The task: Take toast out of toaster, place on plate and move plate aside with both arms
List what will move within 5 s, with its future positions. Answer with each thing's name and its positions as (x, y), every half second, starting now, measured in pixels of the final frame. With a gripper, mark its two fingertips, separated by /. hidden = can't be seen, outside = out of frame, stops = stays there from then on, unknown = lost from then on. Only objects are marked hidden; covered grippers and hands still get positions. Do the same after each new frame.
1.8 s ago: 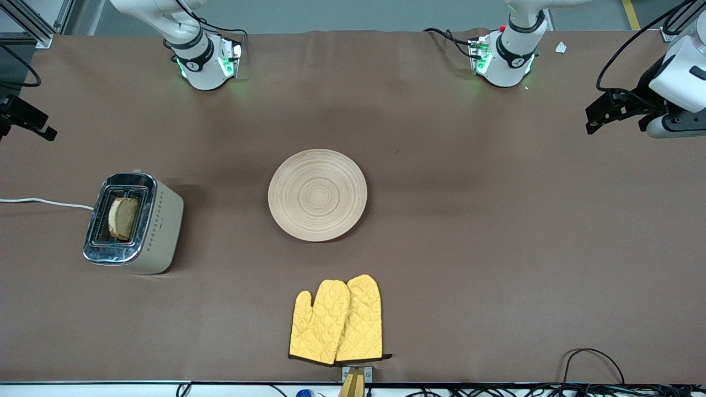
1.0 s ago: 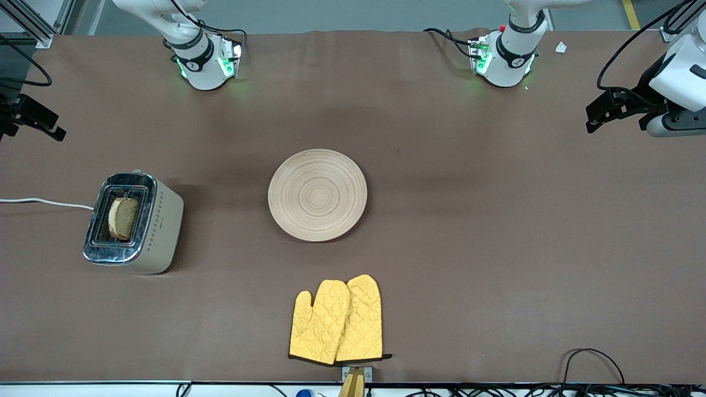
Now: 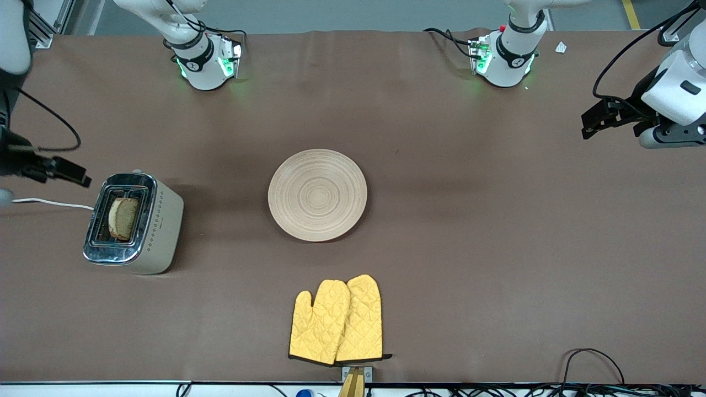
slice of toast: (122, 218) (122, 218) (122, 218) (129, 215) (167, 202) (266, 192) (313, 199) (310, 204) (304, 206) stops
robot's left gripper: (586, 135)/(633, 133) (585, 137)/(632, 134) (586, 137)/(633, 134) (587, 137)/(633, 134) (588, 137)/(635, 134) (588, 137)/(635, 135) (586, 140)/(632, 138) (585, 142)/(631, 139) (585, 142)/(631, 139) (546, 159)/(583, 161) (487, 199)/(513, 208)
robot's right gripper: (46, 177)/(86, 182) (89, 217)/(123, 221) (109, 215)/(125, 216) (111, 214)/(115, 214) (158, 193)/(162, 192) (253, 191)/(256, 190) (311, 195)/(313, 195) (272, 206)/(289, 203) (200, 221)/(230, 215) (112, 207)/(146, 206) (68, 199)/(104, 202)

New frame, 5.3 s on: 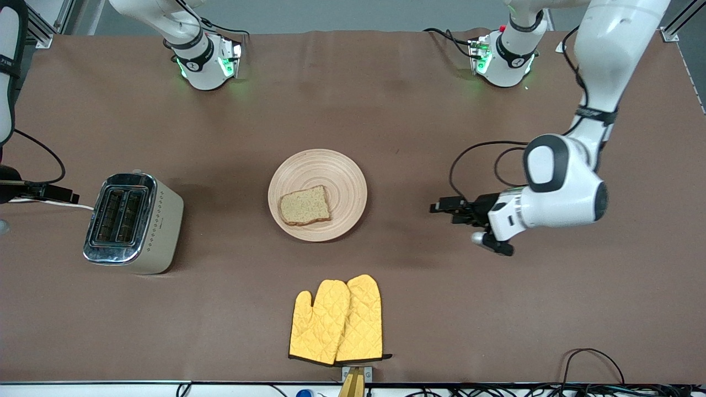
slice of toast: (304, 206) (304, 206) (304, 206) (304, 206) (304, 206) (304, 206) (305, 208) (325, 222) (386, 248) (446, 274) (482, 276)
round wooden plate: (318, 195) (318, 195) (318, 195) (318, 195) (318, 195) (318, 195) (318, 197) (337, 210) (395, 234) (453, 258) (489, 261)
robot's left gripper: (430, 209)/(450, 219) (389, 208)/(399, 216) (360, 202)/(368, 208) (360, 200)/(367, 205) (361, 199)/(366, 202) (361, 198)/(364, 201) (361, 198)/(362, 199) (370, 213)/(371, 214) (423, 242)/(424, 243) (496, 253)/(497, 254) (556, 248)/(556, 248)
robot's right gripper: (40, 195)/(76, 199) (120, 211)/(156, 204) (161, 236)/(195, 228) (71, 240)/(106, 241) (58, 237)/(94, 238) (49, 233)/(85, 234) (25, 212)/(63, 212) (9, 169)/(54, 170) (12, 151)/(56, 154) (5, 146)/(51, 149) (18, 145)/(63, 146)

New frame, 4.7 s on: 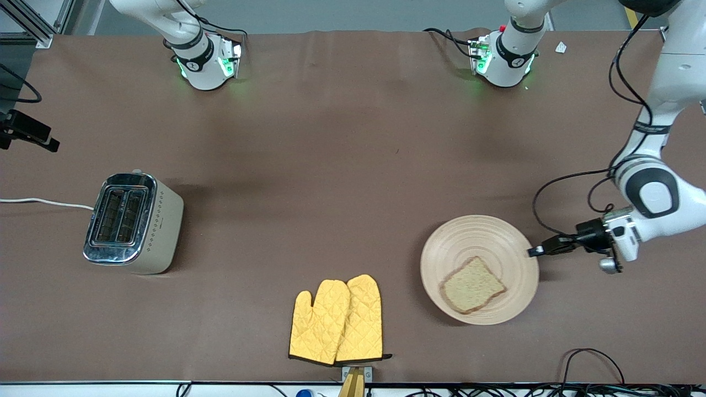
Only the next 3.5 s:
slice of toast: (473, 286) (490, 269) (500, 259) stops
round wooden plate: (480, 269) (497, 254) (507, 244) stops
robot's left gripper: (528, 255)/(529, 255) (558, 241)/(559, 241) (555, 233)/(555, 234) (578, 240)/(586, 243) (596, 245)/(621, 247) (607, 204)/(642, 208) (605, 152)/(652, 158) (580, 115)/(628, 119)
robot's right gripper: (10, 145)/(55, 148) (17, 145)/(61, 146) (13, 145)/(58, 148) (15, 128)/(59, 130) (13, 128)/(59, 130) (14, 128)/(59, 130) (14, 128)/(60, 130) (9, 127)/(56, 130)

